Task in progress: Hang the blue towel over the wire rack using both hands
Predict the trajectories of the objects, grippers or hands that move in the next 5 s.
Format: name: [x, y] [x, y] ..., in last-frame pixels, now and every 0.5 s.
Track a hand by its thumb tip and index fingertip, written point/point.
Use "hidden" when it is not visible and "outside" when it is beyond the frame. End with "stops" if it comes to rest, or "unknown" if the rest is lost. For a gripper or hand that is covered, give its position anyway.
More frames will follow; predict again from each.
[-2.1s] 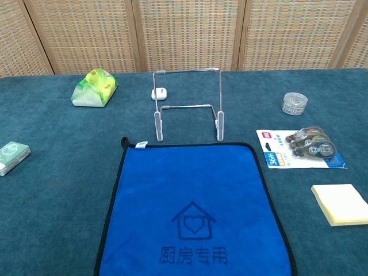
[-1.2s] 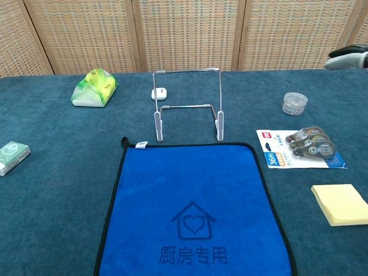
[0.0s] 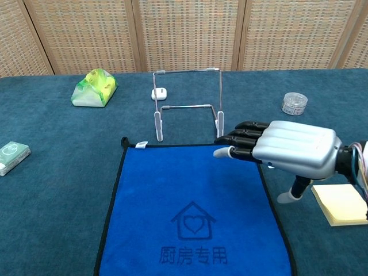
left robot hand: outside outside outside outside outside outside outside [67, 163]/[113, 114] [80, 181]/[126, 139] [100, 205]/[145, 172] [111, 204]/[154, 175]
right robot hand: [278, 200]/[214, 154] [277, 200]/[213, 159] [283, 202]/[217, 164] [273, 202]/[212, 169] [254, 194]/[208, 172] [249, 186]/[221, 180] [249, 180]/[235, 179] [251, 178]/[237, 178] [253, 177]/[240, 176] [256, 176]/[242, 176] [257, 177]/[243, 176]

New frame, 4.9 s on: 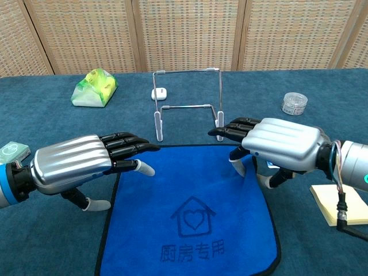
blue towel: [190, 208] [191, 208] [192, 208] [192, 207] [191, 201] [189, 163] [185, 99] [183, 64] [183, 45] [183, 62] [182, 78]
left robot hand: [109, 205]/[154, 174] [120, 199]/[156, 179] [122, 198]/[150, 185] [125, 197]/[137, 194] [124, 183]/[134, 180] [122, 141]/[132, 135] [122, 67]/[132, 59] [131, 19]/[139, 10] [134, 1]/[142, 0] [140, 22]/[146, 15] [134, 49]/[140, 42]
right robot hand: [257, 176]/[243, 175] [257, 179]/[243, 178] [257, 181]/[243, 180] [257, 179]/[243, 177] [259, 172]/[244, 170] [257, 134]/[242, 128] [255, 69]/[240, 60] [247, 25]/[232, 16] [241, 2]/[228, 0] [238, 28]/[225, 19] [236, 50]/[223, 42]

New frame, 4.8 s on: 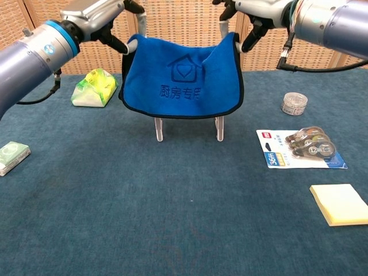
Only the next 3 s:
blue towel: [182, 75] [181, 82] [181, 87] [180, 90] [179, 95] [180, 97] [181, 98]
left robot hand: [136, 43]/[142, 36] [132, 58]/[138, 51] [129, 69]/[135, 61] [126, 71]/[133, 64] [122, 74]/[135, 45] [110, 78]/[128, 23] [57, 80]/[69, 13]
right robot hand: [237, 46]/[225, 38] [234, 56]/[221, 48] [234, 63]/[221, 55] [240, 70]/[221, 44] [254, 79]/[226, 26] [271, 76]/[242, 20] [316, 72]/[300, 6]

